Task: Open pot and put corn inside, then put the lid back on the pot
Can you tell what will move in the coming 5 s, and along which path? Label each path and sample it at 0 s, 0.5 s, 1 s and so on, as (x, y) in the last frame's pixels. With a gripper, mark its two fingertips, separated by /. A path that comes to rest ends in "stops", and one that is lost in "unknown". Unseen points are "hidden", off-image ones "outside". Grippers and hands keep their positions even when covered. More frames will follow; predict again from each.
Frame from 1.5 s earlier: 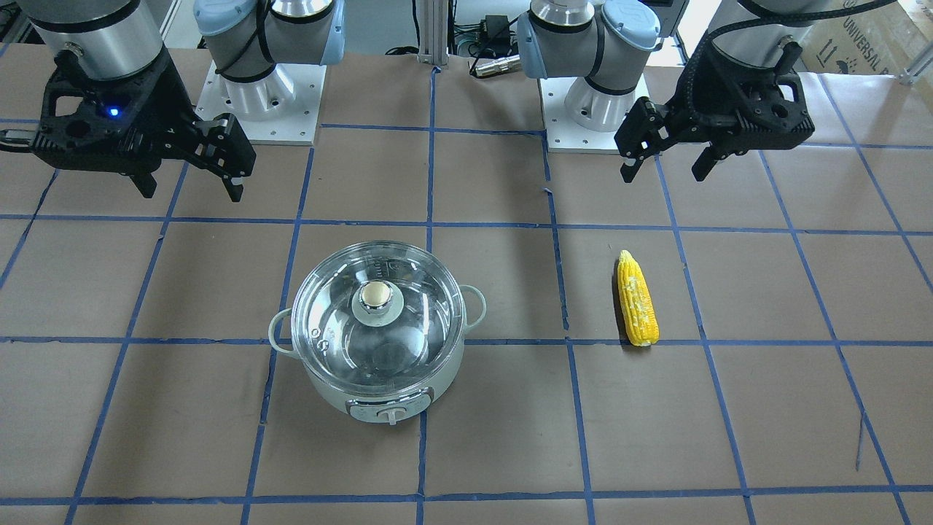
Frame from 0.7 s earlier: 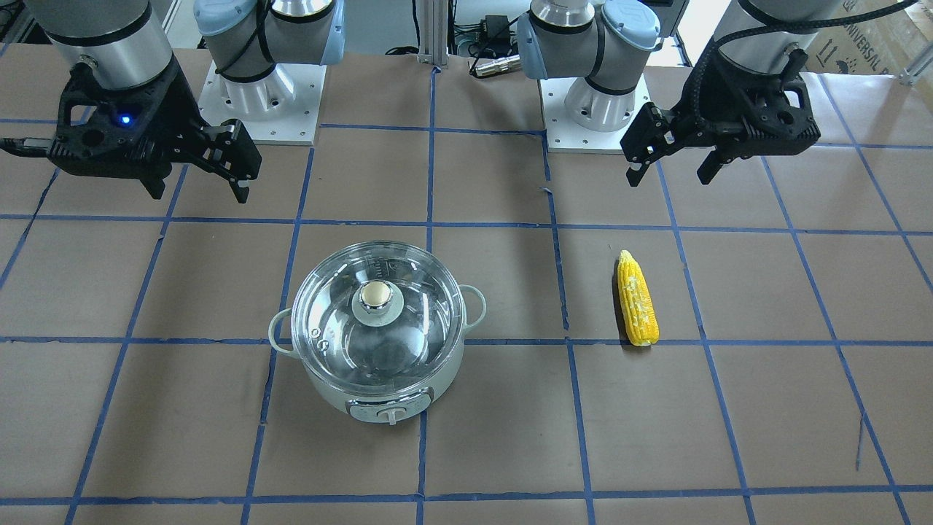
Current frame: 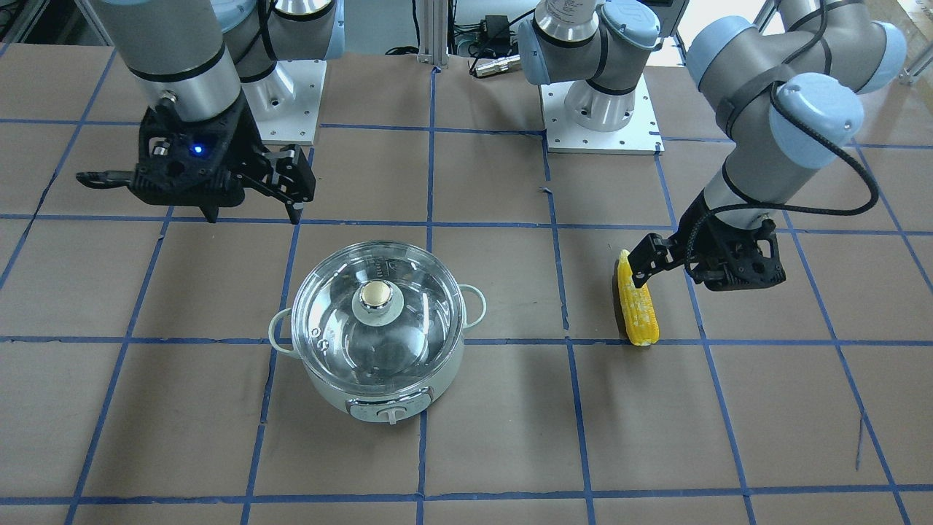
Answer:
glass pot lid: (378, 312) (378, 312) (378, 312) (378, 312) (378, 312) (378, 312) (377, 312) (377, 312) (375, 313) (370, 316) (329, 308)
yellow corn cob: (637, 299) (637, 299) (637, 299) (640, 296) (645, 289) (650, 283) (645, 233) (641, 184) (637, 146) stops
robot's left gripper: (692, 277)/(638, 281) (667, 303)/(618, 307) (659, 311)/(611, 312) (663, 318)/(615, 316) (654, 321)/(626, 320) (659, 303)/(647, 303) (679, 244)/(667, 244) (661, 196)/(647, 195) (646, 173)/(631, 171) stops
robot's right gripper: (292, 221)/(215, 219) (344, 272)/(272, 272) (373, 293)/(304, 288) (397, 287)/(330, 285) (412, 289)/(346, 292) (406, 295)/(341, 299) (402, 301)/(339, 306) (392, 305)/(348, 308) (389, 305)/(354, 308) (389, 305)/(353, 307) (358, 297)/(317, 299)

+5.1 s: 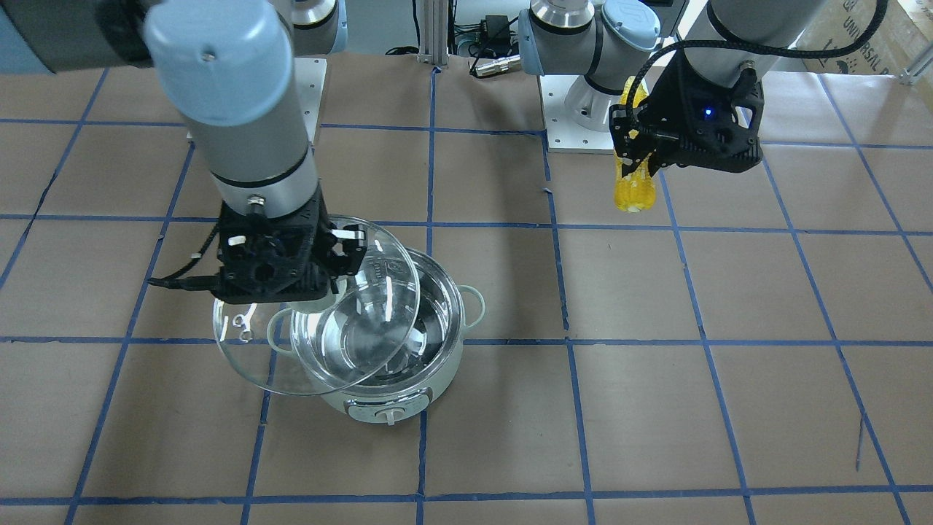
glass pot lid: (316, 305) (268, 249) (220, 193) (214, 185) (219, 190) (221, 194) (214, 196) (207, 198) stops
yellow corn cob: (633, 149) (612, 163) (591, 176) (534, 216) (468, 263) (416, 299) (400, 310) (385, 321) (378, 327) (374, 332) (371, 335)
robot's left gripper: (641, 177)/(626, 175) (640, 177)/(625, 175) (614, 195)/(599, 194) (526, 244)/(512, 244) (457, 279)/(443, 281) (424, 316)/(410, 318) (401, 340)/(387, 343) (398, 332)/(384, 334) (393, 341)/(379, 344) (412, 344)/(366, 352) (434, 342)/(369, 349)
robot's right gripper: (332, 290)/(289, 292) (227, 234)/(179, 236) (218, 164)/(170, 165) (230, 168)/(186, 170) (235, 173)/(191, 174) (232, 174)/(189, 175) (216, 176)/(172, 176) (215, 177)/(171, 178) (217, 178)/(173, 178) stops

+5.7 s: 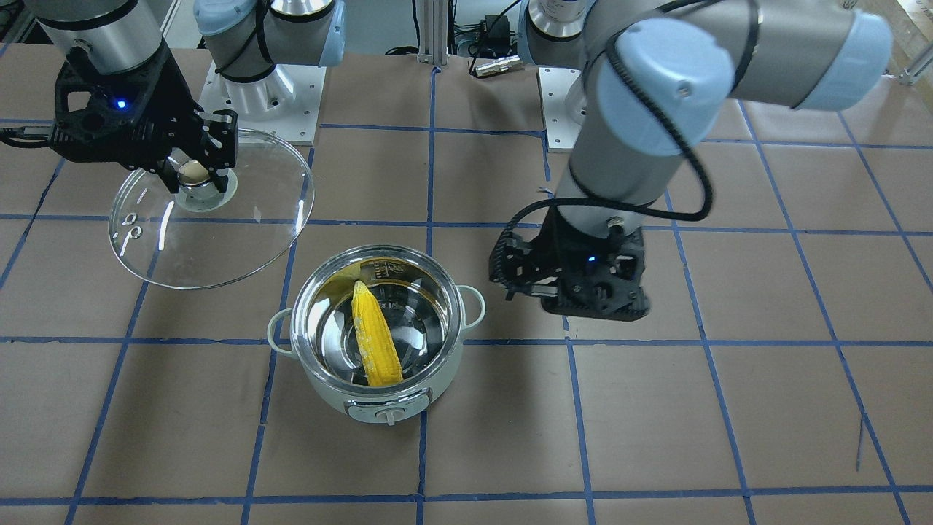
glass pot lid: (211, 209) (210, 207) (210, 207) (210, 207) (210, 206) (236, 221) (284, 248) (331, 276) (357, 292) (375, 305) (378, 311)
robot's left gripper: (579, 305)/(506, 299) (644, 216)/(569, 211) (656, 180)/(585, 175) stops
robot's right gripper: (219, 188)/(177, 189) (219, 189)/(176, 189) (219, 187)/(176, 188) (218, 186)/(175, 187) (219, 186)/(176, 186) (223, 188)/(180, 188) (269, 222)/(227, 222) (347, 254)/(309, 256) (370, 276)/(333, 279) (391, 295)/(355, 298) (394, 302)/(358, 305)

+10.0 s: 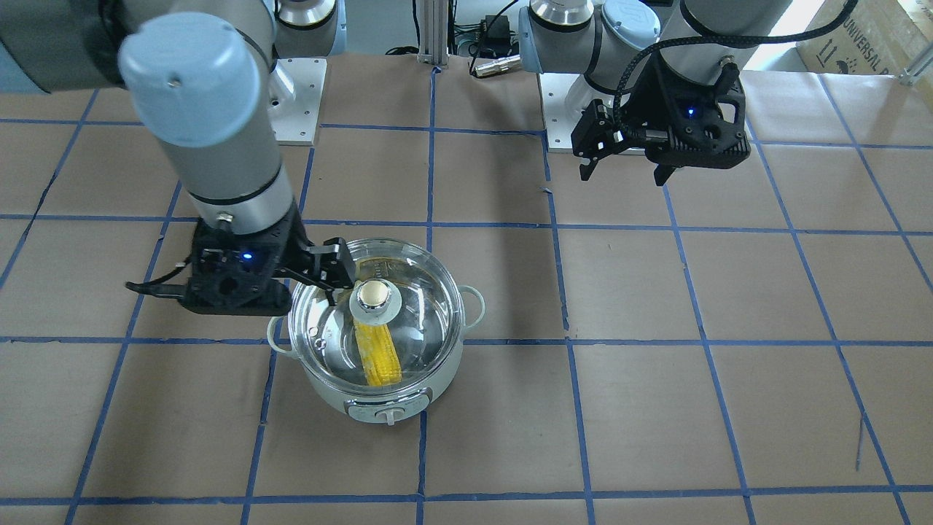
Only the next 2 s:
robot's left gripper: (654, 181)/(586, 176) (654, 181)/(586, 177) (656, 184)/(588, 180) (657, 196)/(589, 190) (667, 209)/(597, 204)
robot's right gripper: (332, 302)/(256, 300) (245, 276)/(162, 269) (241, 249)/(159, 241) (238, 251)/(157, 242) (233, 248)/(152, 238)

